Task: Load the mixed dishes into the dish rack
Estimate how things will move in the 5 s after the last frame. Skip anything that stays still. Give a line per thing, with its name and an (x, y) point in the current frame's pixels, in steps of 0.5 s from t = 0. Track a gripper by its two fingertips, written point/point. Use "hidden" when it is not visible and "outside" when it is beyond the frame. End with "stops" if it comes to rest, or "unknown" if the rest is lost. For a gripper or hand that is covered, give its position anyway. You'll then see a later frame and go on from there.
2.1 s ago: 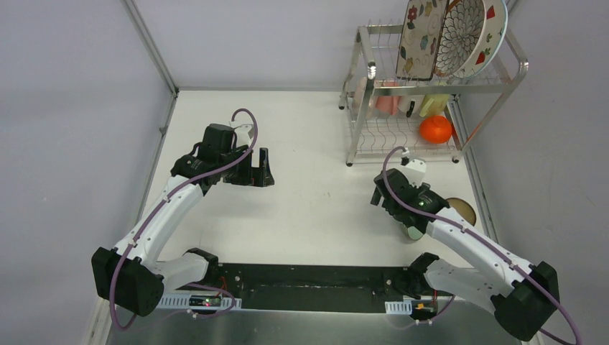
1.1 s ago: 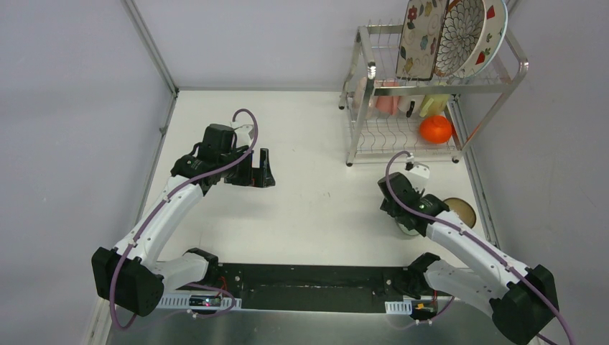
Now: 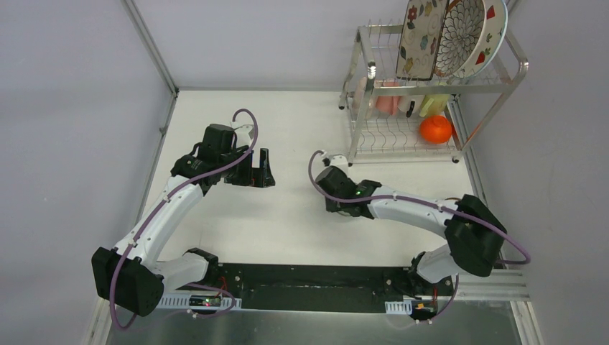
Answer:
pale green bowl: (346, 200) (331, 202) (331, 202) (331, 202) (331, 200) (324, 196) (317, 191) (320, 181) (323, 172) stops
robot's left gripper: (251, 179)/(275, 181) (254, 181)/(276, 183) (271, 187)/(289, 185) (305, 199)/(318, 198) (313, 201)/(318, 201) (313, 195)/(313, 195) (302, 191)/(303, 191) (310, 182)/(310, 182) (313, 180)/(314, 180) stops
robot's right gripper: (329, 202)/(331, 202) (310, 205)/(323, 202) (322, 200)/(349, 197) (341, 205)/(368, 202) (343, 209)/(369, 209) (332, 208)/(356, 208) (326, 201)/(349, 201) (315, 191)/(335, 193) (319, 183)/(337, 187) (328, 178)/(350, 182) (327, 172)/(344, 175)

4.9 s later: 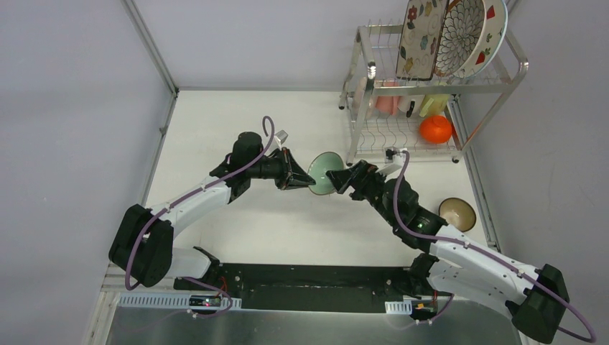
pale green bowl: (325, 173) (326, 175) (331, 177) (337, 178) (354, 180) (372, 180) (382, 170) hidden hidden (412, 128) (413, 125)
robot's left gripper: (316, 181)/(316, 180) (317, 181)/(317, 181) (315, 185)/(317, 182) (311, 191)/(316, 186) (297, 184)/(315, 180) (253, 176)/(278, 186) (244, 176)/(270, 187) stops
robot's right gripper: (328, 172)/(345, 175) (325, 173)/(337, 179) (326, 176)/(337, 182) (336, 176)/(347, 184) (352, 178)/(364, 187) (370, 178)/(387, 186) (375, 162)/(395, 168) (390, 146)/(412, 149) (398, 144)/(419, 141) (405, 135)/(423, 128) (406, 132)/(422, 124)

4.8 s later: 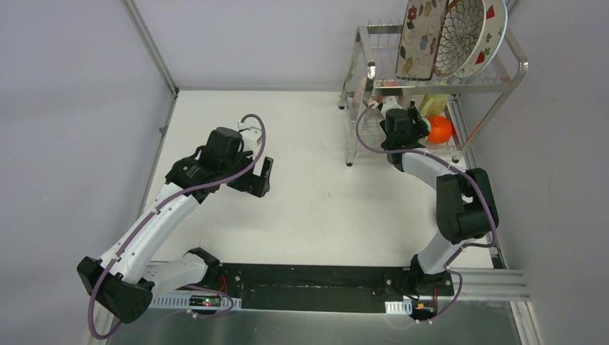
robot's right gripper: (407, 132)/(425, 124) (404, 132)/(420, 124) (401, 134)/(420, 124) (400, 138)/(420, 126) (400, 143)/(422, 131) (398, 145)/(421, 133) (399, 145)/(419, 134) (395, 147)/(418, 136) (395, 144)/(418, 133) (397, 139)/(419, 130) (399, 148)/(424, 141)

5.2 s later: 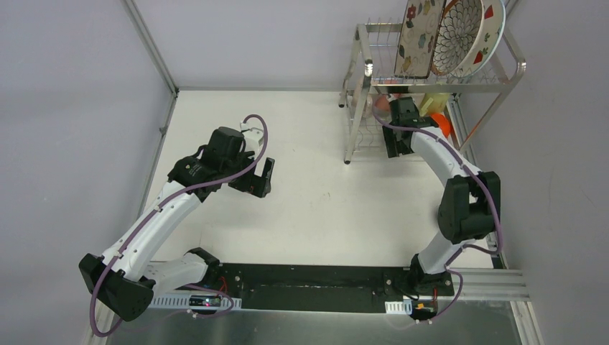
brown bowl with dark rim: hidden (457, 214) (457, 214) (457, 214) (457, 214) (457, 214) (448, 220) (428, 219) (385, 206) (337, 207) hidden
robot's left gripper: (245, 177)/(270, 188) (245, 177)/(271, 188) (245, 177)/(271, 188) (243, 177)/(269, 188) (240, 176)/(267, 186) (240, 176)/(267, 187) (239, 176)/(266, 186) (232, 174)/(260, 184) (230, 174)/(258, 184) (229, 174)/(257, 182) (239, 178)/(264, 186)
robot's right gripper: (400, 154)/(426, 149) (391, 179)/(418, 181) (412, 178)/(435, 197) (440, 201)/(451, 216) (440, 206)/(449, 220) (436, 204)/(446, 218) (439, 209)/(442, 212) (425, 205)/(425, 205) (375, 194)/(375, 194) (324, 211)/(324, 211) (297, 229)/(302, 224)

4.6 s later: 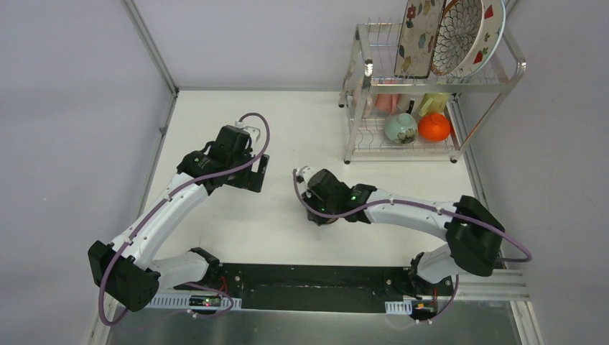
brown bowl with dark rim: (324, 209) hidden hidden (308, 213) (309, 211) (310, 207) (312, 200) (313, 196) stops
robot's left gripper: (233, 176)/(260, 184) (241, 179)/(266, 187) (259, 186)/(281, 190) (278, 198)/(293, 197) (290, 208)/(300, 208) (297, 210)/(297, 210) (300, 203)/(301, 203) (305, 196)/(305, 195) stops
robot's right gripper: (310, 217)/(310, 217) (296, 231)/(304, 223) (299, 223)/(319, 206) (317, 213)/(342, 202) (326, 209)/(353, 202) (326, 208)/(351, 204) (320, 201)/(339, 206) (322, 195)/(334, 203) (317, 197)/(326, 203) stops

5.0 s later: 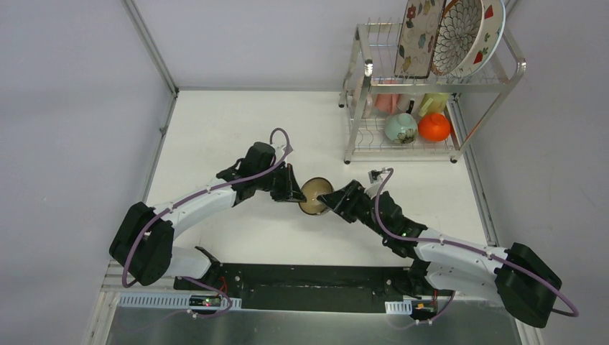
brown bowl with dark rim: (316, 195) (316, 195) (320, 195) (330, 194) (347, 192) (364, 184) (378, 177) (385, 177) (390, 183) (399, 194) (399, 191)
robot's left gripper: (307, 198)/(307, 198) (307, 198)/(308, 198) (304, 200)/(310, 198) (294, 197)/(314, 196) (274, 183)/(299, 190) (247, 177)/(273, 189) (245, 178)/(272, 190) stops
robot's right gripper: (318, 197)/(327, 203) (320, 196)/(328, 203) (322, 196)/(330, 203) (330, 194)/(339, 201) (349, 192)/(360, 199) (365, 184)/(380, 190) (377, 174)/(394, 179) (390, 154)/(396, 155) (382, 169)/(395, 171) (397, 176)/(411, 184) (413, 184)/(424, 194)

